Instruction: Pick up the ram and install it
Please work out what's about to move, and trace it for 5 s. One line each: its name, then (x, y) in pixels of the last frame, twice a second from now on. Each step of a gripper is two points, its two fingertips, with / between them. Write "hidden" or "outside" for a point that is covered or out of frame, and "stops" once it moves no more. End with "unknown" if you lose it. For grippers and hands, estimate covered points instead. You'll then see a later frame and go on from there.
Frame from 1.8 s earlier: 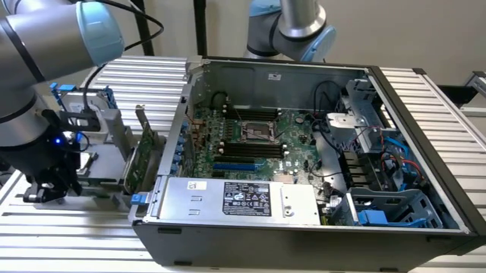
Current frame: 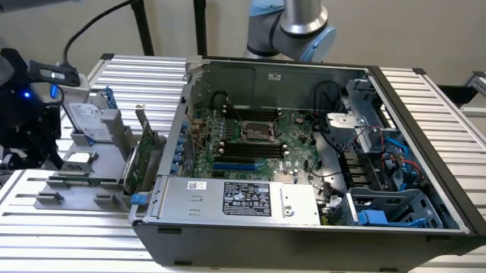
green RAM stick: (52, 165) (52, 157) (51, 148) (55, 140) (64, 135) (73, 130) (83, 125) (92, 120) (108, 119) (124, 118) (139, 117)
gripper: (56, 165)/(56, 165) (53, 156)/(53, 156) (53, 146)/(53, 146) (58, 138)/(58, 138) (65, 132)/(65, 132) (72, 125)/(72, 125) (83, 120)/(83, 120) (98, 118)/(98, 118) (114, 117)/(114, 117) (130, 116)/(130, 116) (146, 116)/(146, 116)

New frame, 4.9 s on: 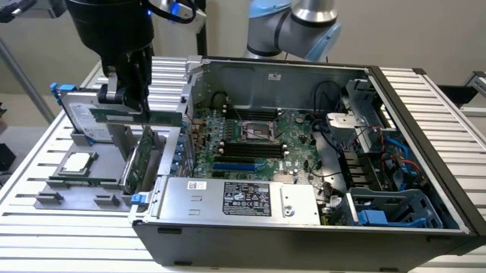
green RAM stick: (136, 118) (152, 116) (168, 114) (183, 113) (198, 112) (213, 113) (226, 113) (237, 112) (244, 109) (247, 106) (250, 105)
gripper: (143, 116)/(143, 116) (159, 115)/(159, 115) (174, 113)/(174, 113) (189, 112)/(189, 112) (203, 112)/(203, 112) (217, 112)/(217, 112) (230, 113)/(230, 113) (243, 113)/(243, 113) (248, 110)/(248, 110) (250, 107)/(250, 107) (253, 105)/(253, 105)

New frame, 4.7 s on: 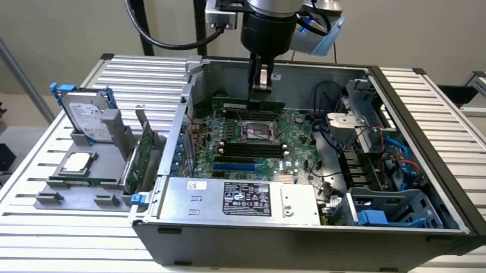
green RAM stick: (248, 105) (252, 105) (255, 105) (258, 105) (258, 105) (258, 106) (258, 107) (258, 111) (258, 116) (258, 120) (257, 124)
gripper: (251, 106)/(251, 106) (254, 104)/(254, 104) (260, 104)/(260, 104) (261, 105)/(261, 105) (261, 105)/(261, 105) (261, 105)/(261, 105) (261, 107)/(261, 107) (261, 113)/(261, 113) (261, 118)/(261, 118) (261, 122)/(261, 122) (259, 125)/(259, 125)

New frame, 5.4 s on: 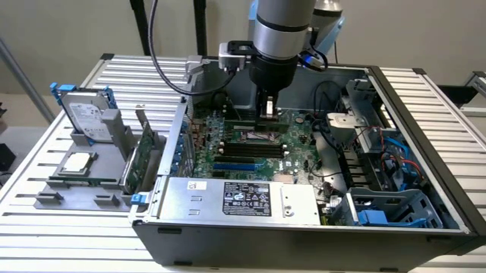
green RAM stick: (257, 127) (256, 131) (255, 134) (255, 137) (255, 141) (255, 143) (255, 144) stops
gripper: (259, 128)/(259, 128) (258, 131)/(258, 131) (258, 135)/(258, 135) (258, 138)/(258, 138) (258, 141)/(258, 141) (258, 144)/(258, 144) (258, 145)/(258, 145) stops

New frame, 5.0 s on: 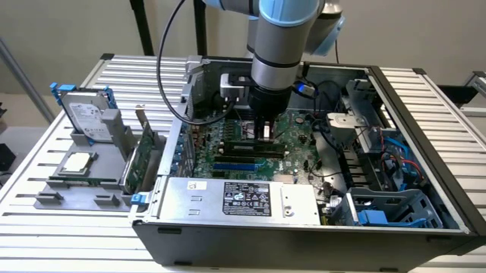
gripper: (257, 148)/(257, 148) (257, 149)/(257, 149) (257, 149)/(257, 149) (257, 149)/(257, 149) (257, 149)/(257, 149) (257, 149)/(257, 149) (257, 149)/(257, 149) (257, 149)/(257, 149) (256, 150)/(256, 150) (256, 132)/(259, 160) (257, 126)/(260, 155)

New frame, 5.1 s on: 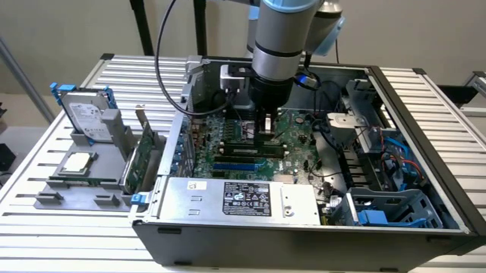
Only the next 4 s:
gripper: (257, 125)/(260, 154) (258, 141)/(258, 141) (258, 141)/(258, 141) (258, 141)/(258, 141) (258, 141)/(258, 141) (257, 144)/(257, 144) stops

